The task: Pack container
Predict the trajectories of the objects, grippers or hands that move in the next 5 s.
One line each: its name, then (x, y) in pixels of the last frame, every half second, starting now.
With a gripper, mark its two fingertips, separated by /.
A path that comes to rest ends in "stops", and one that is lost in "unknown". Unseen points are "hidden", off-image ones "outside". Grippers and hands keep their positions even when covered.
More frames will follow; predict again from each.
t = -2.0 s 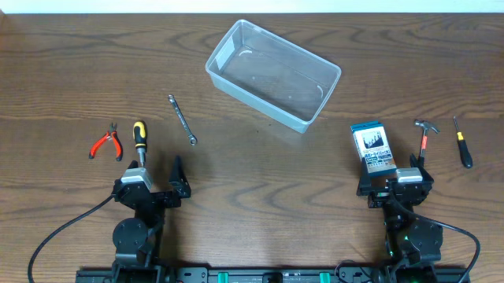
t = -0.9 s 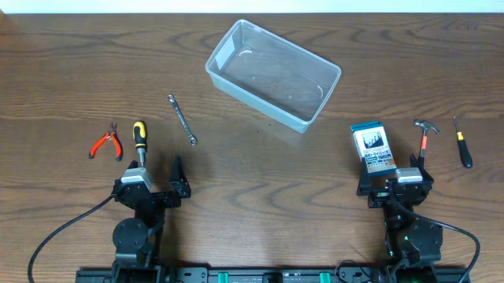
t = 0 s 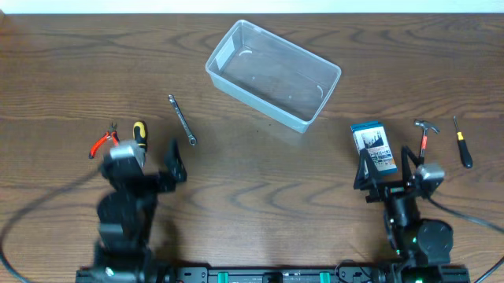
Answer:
clear plastic container: (273, 75) (273, 75) (273, 75) (273, 75) (273, 75) (273, 75) (273, 76) (273, 77) (270, 80) (267, 84) (265, 85)
robot's left gripper: (131, 144)/(173, 139) (129, 79)/(175, 74) (133, 75)/(178, 71) (176, 11)/(177, 11) (219, 35)/(220, 35) (224, 47)/(225, 47) (226, 62)/(227, 62) (226, 70)/(226, 70) (224, 80)/(225, 80) (231, 97)/(231, 97) (237, 101)/(238, 101)
robot's right gripper: (363, 150)/(400, 147) (339, 108)/(378, 101) (331, 71)/(361, 63) (321, 73)/(321, 73) (292, 109)/(292, 109) (292, 122)/(292, 122) (292, 132)/(292, 132) (300, 124)/(300, 124) (308, 121)/(308, 121) (308, 118)/(308, 118) (313, 116)/(313, 116)

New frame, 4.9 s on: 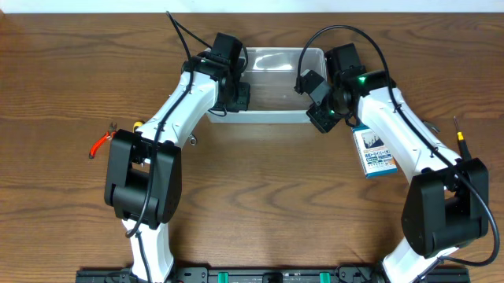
robot's left gripper: (237, 102)/(238, 102) (225, 73)/(229, 74) (171, 66)/(176, 66) (160, 72)/(165, 72) (161, 72)/(165, 72) (158, 73)/(167, 72) (133, 83)/(164, 79) (126, 105)/(160, 102) (120, 151)/(168, 144) (129, 149)/(175, 143) (130, 147)/(175, 141)
robot's right gripper: (313, 117)/(313, 117) (306, 92)/(306, 92) (309, 77)/(309, 77) (315, 82)/(315, 82) (325, 84)/(325, 84) (331, 84)/(331, 84) (337, 73)/(378, 57) (389, 124)/(441, 117) (386, 166)/(437, 161) (381, 143)/(422, 138) (367, 149)/(401, 139)

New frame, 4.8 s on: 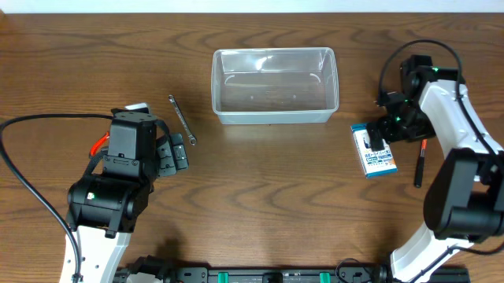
clear plastic container: (275, 85) (275, 85) (275, 85) (275, 85) (275, 85) (275, 85) (275, 85) (275, 87) (276, 96) (275, 103) (275, 111)
blue and white box: (373, 149) (373, 149) (373, 149) (373, 149) (373, 148) (367, 126) (334, 73) (287, 93) (286, 110) (282, 118) (279, 127)
robot's right gripper: (372, 149)/(408, 140) (362, 147)/(394, 135) (359, 151)/(391, 139) (355, 152)/(385, 142) (358, 149)/(382, 142) (361, 134)/(387, 130) (306, 79)/(328, 59) (278, 106)/(286, 83) (280, 122)/(287, 100) (272, 129)/(277, 108) (274, 140)/(276, 119)

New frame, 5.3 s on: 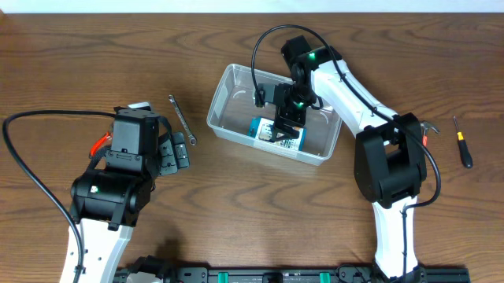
clear plastic container: (275, 114) (275, 114) (275, 114) (275, 114) (275, 114) (275, 110) (275, 105) (274, 101) stops
blue and white box: (277, 134) (277, 134) (277, 134) (277, 134) (277, 134) (277, 130) (277, 124) (277, 120) stops
robot's right gripper: (275, 139)/(279, 110) (281, 114)/(290, 92) (315, 122)/(315, 122) (311, 160)/(311, 160) (316, 162)/(316, 162) (323, 160)/(323, 160) (322, 147)/(322, 147) (330, 138)/(330, 138) (332, 145)/(332, 145) (342, 118)/(385, 109) (432, 127)/(478, 141)

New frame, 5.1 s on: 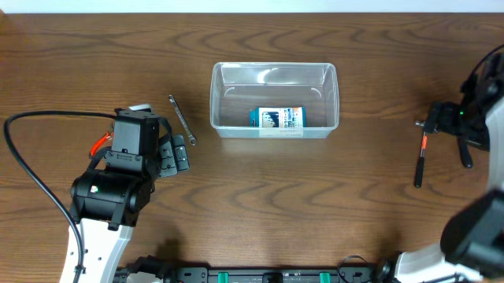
small claw hammer: (423, 151) (423, 151) (423, 151) (423, 151) (423, 151) (420, 150) (375, 125) (329, 99) (298, 93) (290, 105) (290, 101)
robot's right gripper: (427, 129)/(470, 142) (410, 141)/(447, 152) (409, 138)/(445, 148) (408, 137)/(437, 145) (416, 139)/(429, 143) (420, 140)/(424, 141) (419, 139)/(421, 140) (346, 45)/(348, 44) (280, 100)/(280, 99) (274, 118)/(281, 86) (332, 57)/(370, 28)

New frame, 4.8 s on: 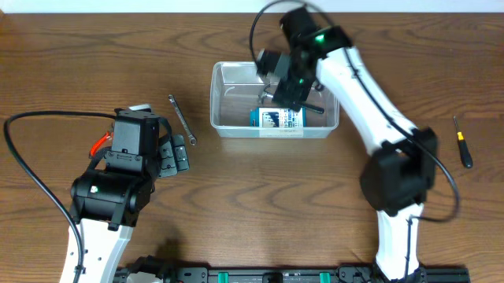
thin black screwdriver with yellow collar: (462, 145) (462, 145) (462, 145) (462, 145) (462, 145) (462, 145) (462, 145) (454, 144) (451, 144) (451, 144) (445, 103)
robot's right gripper: (282, 103)/(297, 70) (471, 81)/outside (497, 121)/outside (458, 141)/outside (451, 144)/(493, 148) (439, 148)/(477, 151) (437, 146)/(469, 148) (443, 146)/(462, 147) (447, 147)/(457, 147) (451, 146)/(455, 147) (428, 73)/(433, 72)

